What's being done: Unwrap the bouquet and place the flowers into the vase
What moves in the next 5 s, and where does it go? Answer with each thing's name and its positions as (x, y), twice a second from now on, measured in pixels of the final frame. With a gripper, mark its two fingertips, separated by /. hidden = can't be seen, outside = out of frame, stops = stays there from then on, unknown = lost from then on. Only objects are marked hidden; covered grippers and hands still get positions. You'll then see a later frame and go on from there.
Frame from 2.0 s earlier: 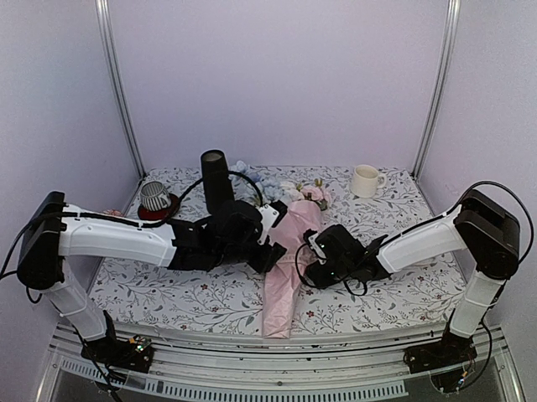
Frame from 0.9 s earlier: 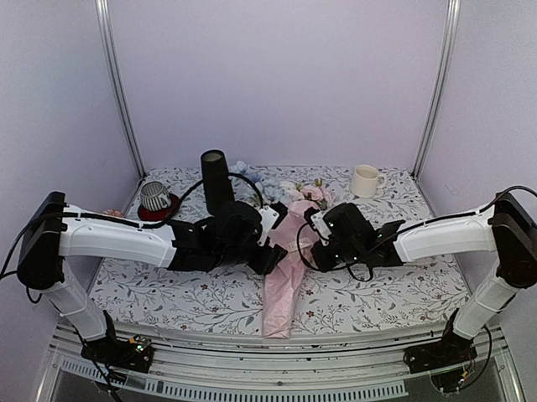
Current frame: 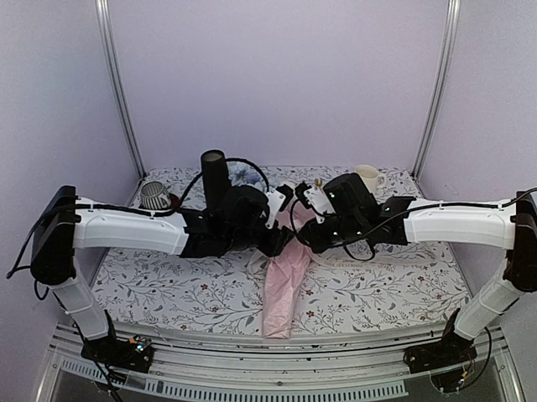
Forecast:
cream ribbon: (310, 250) (307, 246) (303, 245) (301, 245) (300, 246) (298, 247) (300, 255) stops
robot's left gripper: (276, 223)/(292, 234) (273, 220)/(273, 220) (256, 213)/(256, 213) (246, 214)/(246, 214) (239, 216)/(239, 216) (232, 229)/(232, 229) (227, 232)/(248, 239) (255, 223)/(281, 240) (261, 222)/(286, 238) (265, 224)/(284, 234) (258, 225)/(278, 234)
robot's right gripper: (301, 234)/(302, 233) (295, 243)/(312, 232) (296, 251)/(313, 242) (296, 255)/(313, 246) (303, 246)/(305, 245) (303, 227)/(304, 227) (297, 230)/(299, 229) (286, 220)/(287, 219) (281, 214)/(282, 213) (279, 213)/(281, 212) (281, 210)/(282, 209)

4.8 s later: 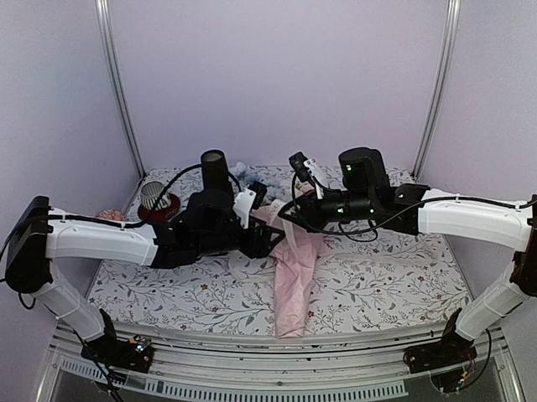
cream ribbon: (302, 254) (302, 253) (302, 253) (302, 253) (302, 255) (291, 264) (262, 270) (265, 270) stops
robot's left gripper: (265, 224)/(284, 233) (256, 232)/(271, 241) (282, 249)/(297, 258) (290, 249)/(305, 258) (299, 248)/(299, 248) (275, 219)/(275, 219) (143, 170)/(143, 170) (112, 222)/(135, 200) (129, 200)/(151, 184) (187, 216)/(202, 213) (234, 249)/(255, 251)
robot's right gripper: (279, 213)/(280, 212) (281, 208)/(283, 207) (278, 207)/(280, 207) (278, 207)/(280, 206) (278, 200)/(284, 198) (289, 196)/(305, 193) (315, 213)/(332, 211) (324, 218)/(341, 217) (323, 223)/(339, 221) (321, 215)/(341, 216) (322, 238)/(342, 241)

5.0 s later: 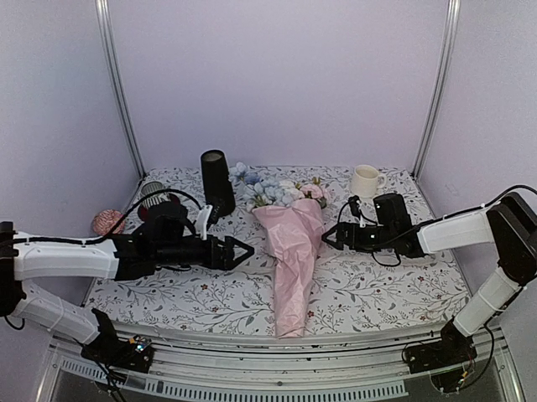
robot's left gripper: (232, 248)/(253, 251) (254, 247)/(271, 248) (261, 248)/(277, 249) (249, 232)/(265, 233) (251, 242)/(266, 243) (251, 244)/(266, 246) (247, 246)/(262, 248) (245, 245)/(260, 246) (243, 247)/(259, 249) (246, 254)/(262, 256) (250, 258)/(265, 261)
robot's right gripper: (323, 238)/(343, 241) (316, 238)/(332, 245) (308, 233)/(320, 245) (312, 207)/(319, 219) (312, 230)/(327, 242) (305, 243)/(321, 255) (298, 235)/(312, 248) (305, 207)/(316, 216) (312, 217)/(330, 225) (303, 237)/(322, 248) (295, 240)/(308, 253)

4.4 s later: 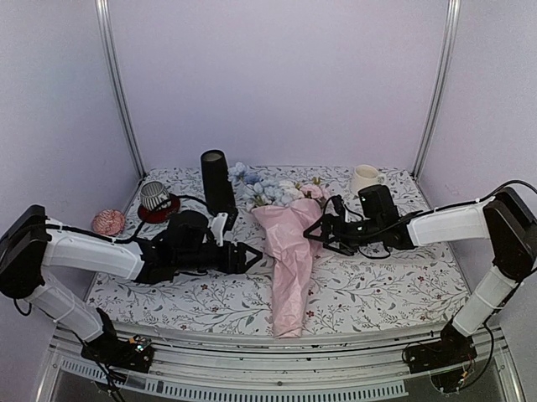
robot's left gripper: (246, 254)/(262, 256) (249, 258)/(265, 260) (251, 260)/(266, 262) (256, 259)/(272, 263) stops
robot's right gripper: (304, 235)/(323, 246) (295, 241)/(309, 254) (293, 226)/(302, 237) (307, 224)/(317, 230) (320, 235)/(328, 237) (324, 241)/(329, 242) (320, 244)/(325, 245) (315, 243)/(319, 244) (316, 251)/(317, 251) (319, 238)/(320, 238) (323, 230)/(324, 231)

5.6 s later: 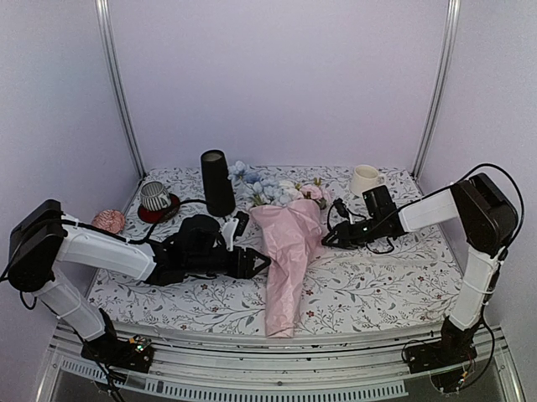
pink and purple wrapping paper: (287, 255) (287, 255) (287, 255) (287, 255) (288, 256) (290, 256) (295, 255) (299, 250) (296, 253) stops
robot's left gripper: (255, 259)/(269, 262) (255, 259)/(269, 262) (255, 259)/(269, 262) (255, 259)/(269, 262) (255, 259)/(269, 262) (253, 258)/(267, 260) (250, 254)/(265, 257) (242, 241)/(257, 244) (233, 234)/(248, 237) (221, 231)/(237, 234) (188, 213)/(206, 216)
robot's right gripper: (323, 242)/(329, 243) (319, 241)/(325, 242) (316, 245)/(320, 247) (319, 248)/(320, 248) (322, 232)/(323, 232) (327, 226)/(327, 226) (328, 211)/(329, 211) (318, 191)/(318, 192) (299, 174)/(299, 174) (298, 167)/(300, 170) (319, 177)/(326, 178)

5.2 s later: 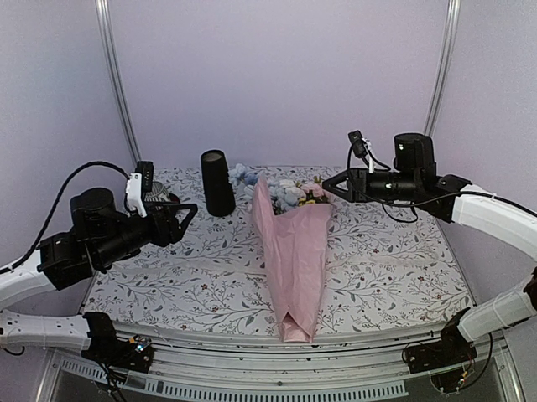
pink and purple wrapping paper: (294, 255) (294, 255) (284, 261) (261, 275) (254, 280) (254, 280) (254, 280) (254, 280) (254, 279) stops
robot's left gripper: (178, 206)/(197, 208) (175, 208)/(194, 211) (176, 208)/(195, 211) (183, 214)/(204, 218) (202, 225)/(222, 228) (224, 247)/(242, 249) (231, 258)/(247, 257) (239, 267)/(254, 264) (248, 271)/(256, 269) (254, 257)/(254, 257) (265, 246)/(265, 246)
robot's right gripper: (323, 186)/(330, 186) (311, 223)/(319, 222) (234, 265)/(243, 261) (221, 281)/(231, 276) (253, 245)/(265, 239) (288, 232)/(301, 229) (295, 232)/(307, 229) (296, 232)/(309, 230) (298, 233)/(310, 231) (299, 231)/(312, 229) (303, 229)/(316, 227)

